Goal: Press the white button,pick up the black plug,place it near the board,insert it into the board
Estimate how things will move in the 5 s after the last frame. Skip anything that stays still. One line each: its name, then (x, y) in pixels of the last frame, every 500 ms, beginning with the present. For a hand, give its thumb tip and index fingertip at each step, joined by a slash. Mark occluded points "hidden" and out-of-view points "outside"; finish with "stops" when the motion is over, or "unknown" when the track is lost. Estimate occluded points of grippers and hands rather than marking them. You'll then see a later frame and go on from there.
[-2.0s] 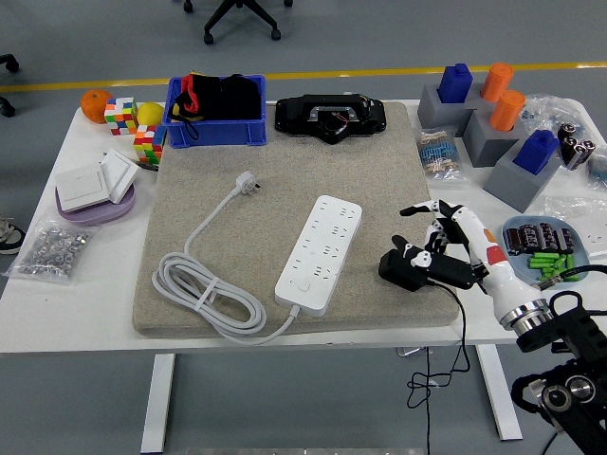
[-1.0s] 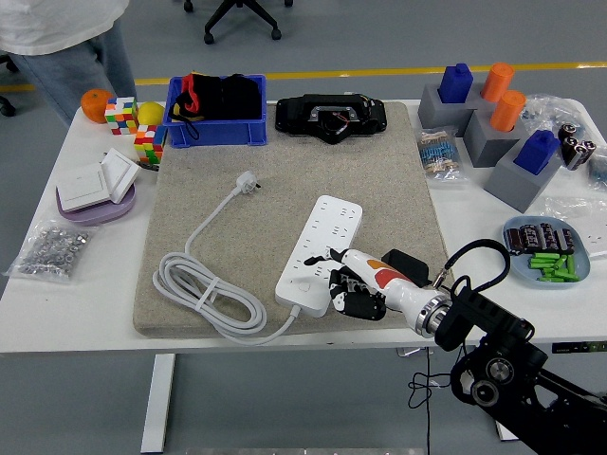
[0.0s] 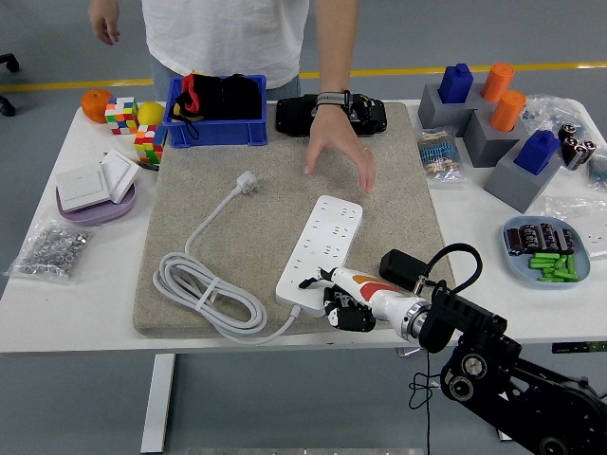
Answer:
black plug adapter: (403, 270) (403, 270) (403, 270) (403, 270) (403, 270) (403, 270) (403, 270) (400, 269) (395, 261) (358, 234) (333, 238)
white and black robot hand: (327, 289)/(300, 286) (329, 290)/(300, 285) (330, 268)/(301, 262) (363, 211)/(335, 204) (369, 270)/(387, 214) (381, 280)/(398, 231) (392, 287)/(399, 240) (397, 289)/(394, 254) (392, 282)/(389, 246) (356, 256)/(354, 217) (331, 260)/(328, 222)
human hand on the left: (118, 39)/(110, 45) (147, 30)/(139, 34) (142, 39)/(135, 43) (141, 42)/(134, 46) (101, 66)/(99, 78) (251, 227)/(266, 257) (270, 249)/(288, 284) (290, 245)/(289, 285) (290, 246)/(288, 285) (288, 248)/(288, 285) (287, 251)/(288, 285)
human hand on the right: (307, 172)/(365, 191) (310, 208)/(366, 222) (309, 207)/(366, 222) (309, 207)/(366, 218) (350, 101)/(383, 111) (327, 96)/(341, 100) outside outside outside outside outside

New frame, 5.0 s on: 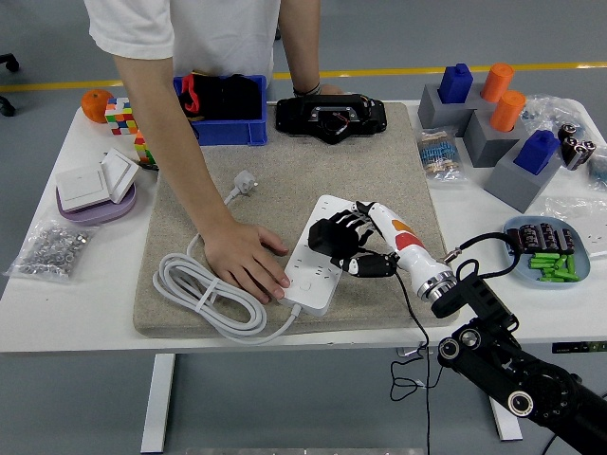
black plug adapter: (333, 238) (340, 247) (342, 245) (345, 245) stops
white and black robot hand: (331, 260)/(328, 222) (339, 268)/(335, 231) (340, 264)/(338, 227) (343, 266)/(340, 229) (343, 266)/(340, 229) (344, 268)/(341, 230) (345, 267)/(343, 230) (345, 268)/(343, 230) (344, 268)/(342, 230) stops
human hand on the right: outside outside outside outside outside outside (305, 102)/(339, 100) (305, 171)/(361, 184) (305, 203)/(362, 211) stops

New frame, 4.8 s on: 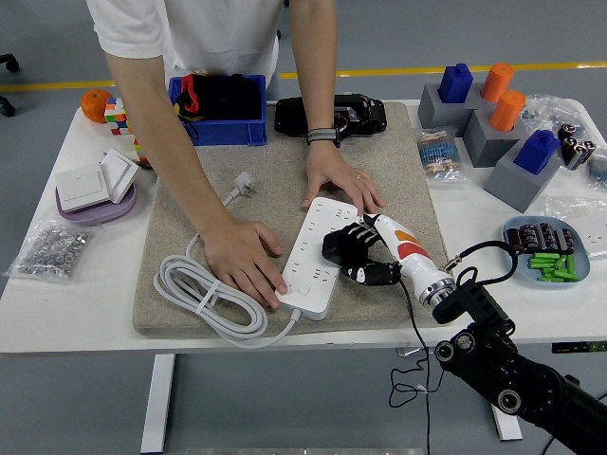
white and black robot hand: (341, 270)/(340, 232) (336, 270)/(339, 222) (326, 272)/(333, 217) (322, 272)/(333, 215) (333, 269)/(348, 218) (333, 272)/(346, 227) (321, 273)/(331, 227) (313, 273)/(323, 227) (297, 275)/(307, 228) (285, 279)/(293, 231) (284, 282)/(291, 238)
human hand on the left: (281, 253)/(285, 291) (284, 255)/(284, 296) (286, 256)/(284, 299) (288, 254)/(284, 297) (289, 253)/(284, 295) (291, 251)/(284, 294) (296, 248)/(285, 294) (290, 253)/(285, 294) stops
human hand on the right: (304, 207)/(360, 213) (302, 207)/(358, 211) (331, 154)/(376, 159) (378, 75)/(405, 83) outside outside outside outside outside outside outside

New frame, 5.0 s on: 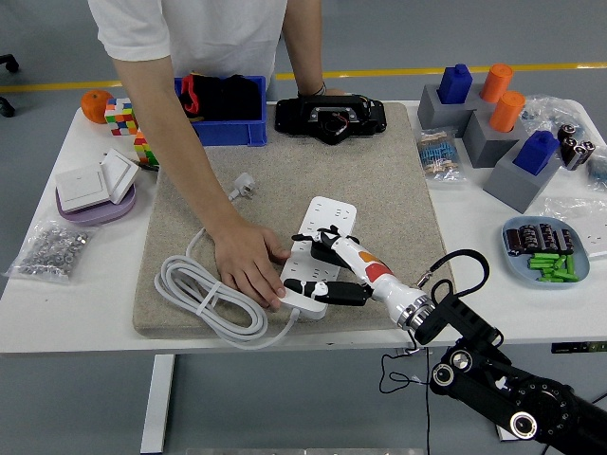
white and black robot hand: (284, 282)/(291, 238) (297, 249)/(305, 201) (373, 214)/(387, 173) (497, 186)/(514, 150) (601, 163)/(605, 131) outside outside outside outside outside outside
human hand on the left: (289, 255)/(284, 295) (267, 223)/(263, 260) outside outside outside outside outside outside outside outside outside
human hand on the right: outside outside (271, 38)/(282, 35) (116, 51)/(129, 48) outside outside outside outside outside outside outside

